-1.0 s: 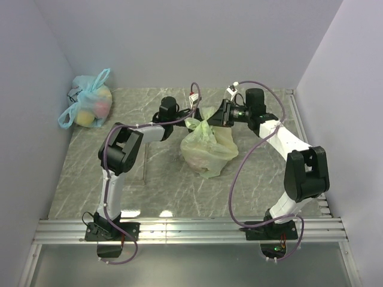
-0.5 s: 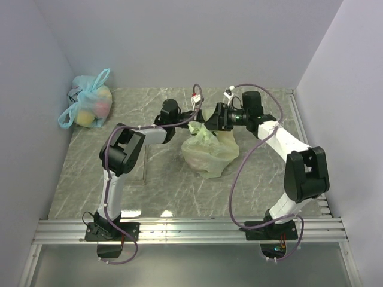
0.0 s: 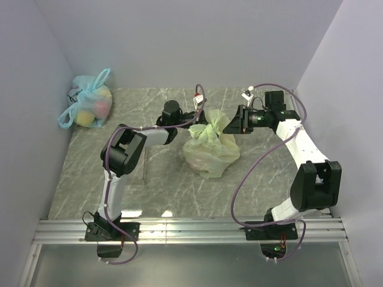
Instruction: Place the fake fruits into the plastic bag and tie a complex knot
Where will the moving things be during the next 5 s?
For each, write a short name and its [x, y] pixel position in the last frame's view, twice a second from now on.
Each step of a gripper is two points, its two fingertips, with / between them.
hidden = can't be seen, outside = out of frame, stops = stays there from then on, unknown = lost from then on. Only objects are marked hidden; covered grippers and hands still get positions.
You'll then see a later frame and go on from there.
robot's left gripper: [219, 137]/[219, 137] [219, 136]/[219, 136] [218, 136]/[218, 136] [216, 136]/[217, 136] [188, 122]/[193, 121] [191, 126]/[198, 127] [196, 129]/[196, 129] [183, 130]/[183, 130] [174, 130]/[180, 131] [164, 101]/[177, 112] [168, 114]/[175, 129]
robot's right gripper: [223, 131]/[226, 132] [220, 131]/[222, 132] [217, 134]/[217, 134] [218, 134]/[218, 134] [220, 134]/[220, 134] [220, 135]/[220, 135] [220, 135]/[220, 135] [233, 133]/[233, 133] [240, 131]/[242, 131] [231, 125]/[240, 116] [227, 147]/[232, 135]

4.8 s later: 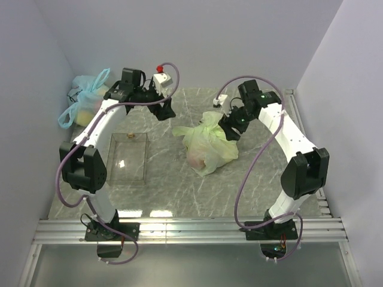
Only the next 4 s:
light green plastic bag of fruit: [211, 144] [210, 145] [210, 144] [206, 135] [202, 130] [200, 130] [197, 131] stops
robot's left gripper: [166, 102]/[176, 115] [177, 121]/[180, 138] [181, 124]/[182, 133] [177, 124]/[177, 124] [160, 119]/[160, 119] [157, 124]/[157, 124] [143, 112]/[155, 112] [147, 82]/[164, 87] [175, 112]/[191, 118]
robot's right gripper: [227, 140]/[233, 128] [231, 146]/[233, 140] [232, 141]/[232, 141] [236, 130]/[236, 130] [239, 126]/[239, 126] [235, 131]/[235, 131] [240, 127]/[248, 125] [237, 105]/[249, 102] [207, 119]/[218, 114]

